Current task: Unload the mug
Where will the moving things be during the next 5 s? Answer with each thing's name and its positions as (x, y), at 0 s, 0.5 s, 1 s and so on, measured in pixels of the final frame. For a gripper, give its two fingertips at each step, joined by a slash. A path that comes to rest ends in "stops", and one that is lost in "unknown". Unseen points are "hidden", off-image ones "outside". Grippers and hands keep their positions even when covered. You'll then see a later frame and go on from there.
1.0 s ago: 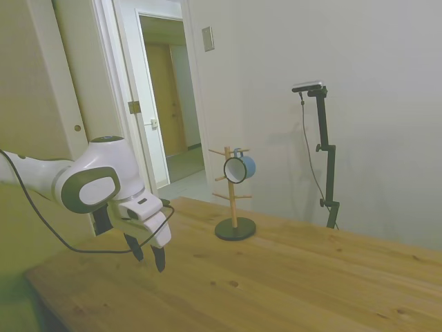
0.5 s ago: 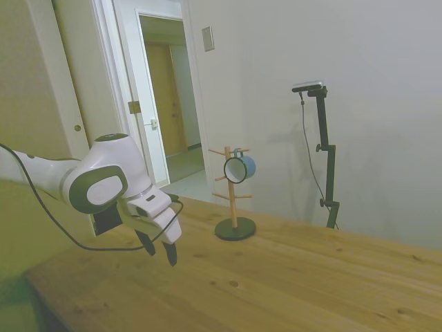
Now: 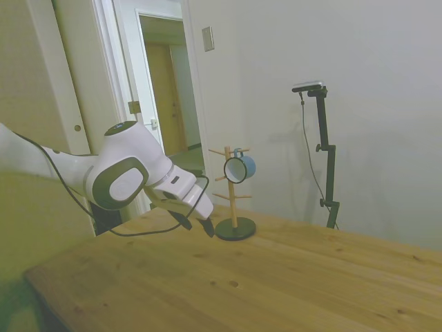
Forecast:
gripper: (212, 235)/(191, 228) (232, 203)/(211, 201) (249, 177)/(229, 178) (256, 166)/(237, 168) (263, 166)/(244, 168) (265, 165)/(246, 167) (257, 165)/(246, 166) (254, 167)/(250, 167) (252, 167)/(252, 167) (253, 162)/(253, 162) (266, 174)/(266, 174)

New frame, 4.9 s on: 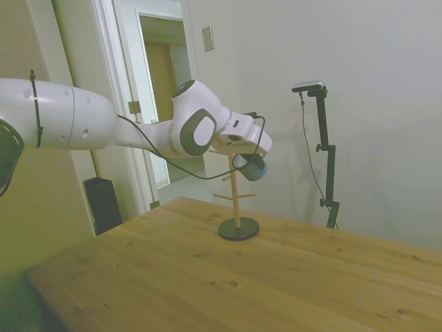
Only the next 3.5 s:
blue enamel mug: (250, 166) (216, 194) (188, 230) (181, 261) (182, 267) stops
gripper: (265, 169)/(265, 169) (234, 196)/(234, 196) (199, 232)/(199, 232) (192, 267)/(192, 267) (193, 273)/(193, 273) (195, 273)/(195, 273) (200, 273)/(191, 269) (201, 259)/(184, 252)

